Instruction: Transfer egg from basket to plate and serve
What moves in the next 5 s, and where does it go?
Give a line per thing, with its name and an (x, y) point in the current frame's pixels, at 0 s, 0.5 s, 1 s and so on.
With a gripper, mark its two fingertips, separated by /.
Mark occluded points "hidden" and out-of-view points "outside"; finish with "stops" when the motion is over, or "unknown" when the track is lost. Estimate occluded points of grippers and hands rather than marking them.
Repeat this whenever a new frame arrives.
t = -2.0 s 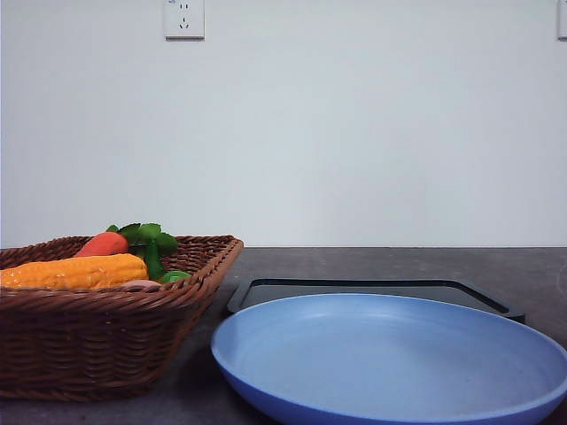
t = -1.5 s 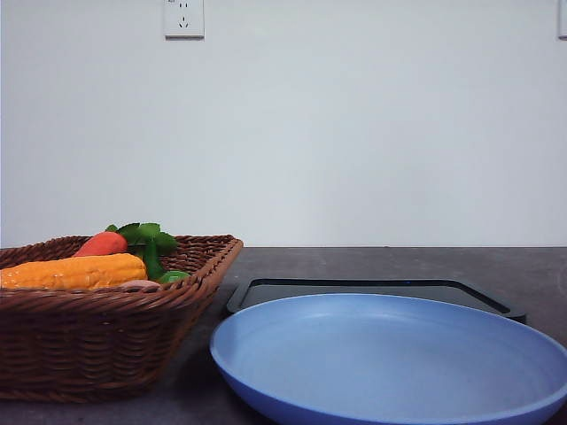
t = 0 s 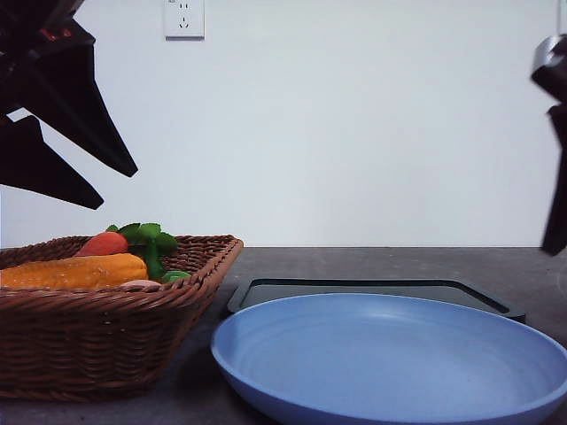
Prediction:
blue plate: (391, 364) (391, 364) (389, 366) (457, 334) (474, 293) (477, 297) (477, 297) (462, 284) (444, 268) (444, 290) (425, 303)
brown egg: (138, 305) (138, 305) (138, 305) (138, 305) (138, 305) (129, 302) (117, 295) (223, 215) (345, 221) (342, 243) (337, 276)
robot's left gripper: (122, 196)/(145, 171) (122, 196)/(145, 171) (120, 198)/(148, 169) (123, 219)/(162, 182) (144, 304)/(189, 281) (154, 329)/(191, 313) (155, 327)/(175, 318) (295, 142)/(312, 122) (399, 206)/(420, 201) (402, 220)/(445, 212) outside
robot's right gripper: (539, 239)/(565, 256) (486, 326)/(511, 340) (489, 353)/(489, 353) (551, 278)/(551, 278) outside outside outside (554, 226)/(554, 226) (564, 227)/(564, 227) outside (518, 279)/(518, 279)

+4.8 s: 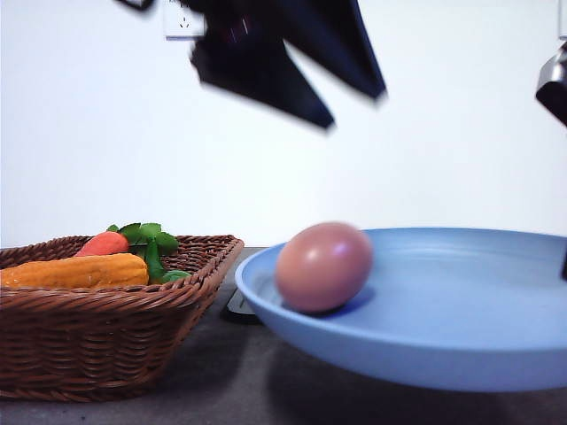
blue plate: (439, 307) (406, 297) (378, 283) (371, 282) stops
brown egg: (324, 267) (357, 290) (401, 280) (407, 278) (406, 279) (403, 280) (412, 281) stops
robot's left gripper: (381, 110)/(422, 82) outside outside outside outside outside (102, 41)/(102, 41) (13, 79)/(13, 79) outside outside outside
robot's right gripper: (557, 265)/(557, 265) (495, 293)/(495, 293) (445, 273)/(445, 273) (438, 281)/(443, 285) (440, 267)/(454, 277) (487, 162)/(490, 164) (474, 105)/(474, 105) (497, 117)/(497, 117) (502, 128)/(502, 128) stops

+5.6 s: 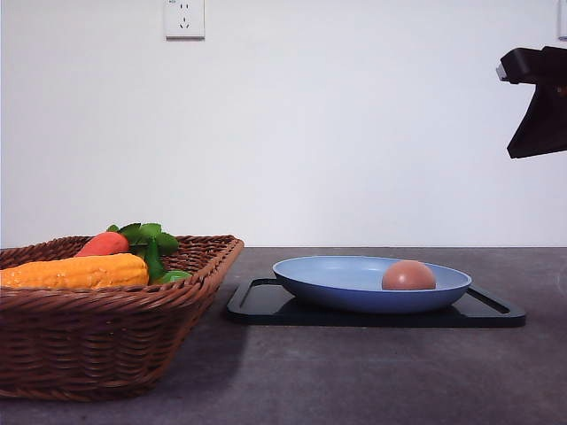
robot's right gripper: (502, 127)/(502, 127) (502, 127)/(502, 127) (539, 91)/(539, 91) outside outside outside stops

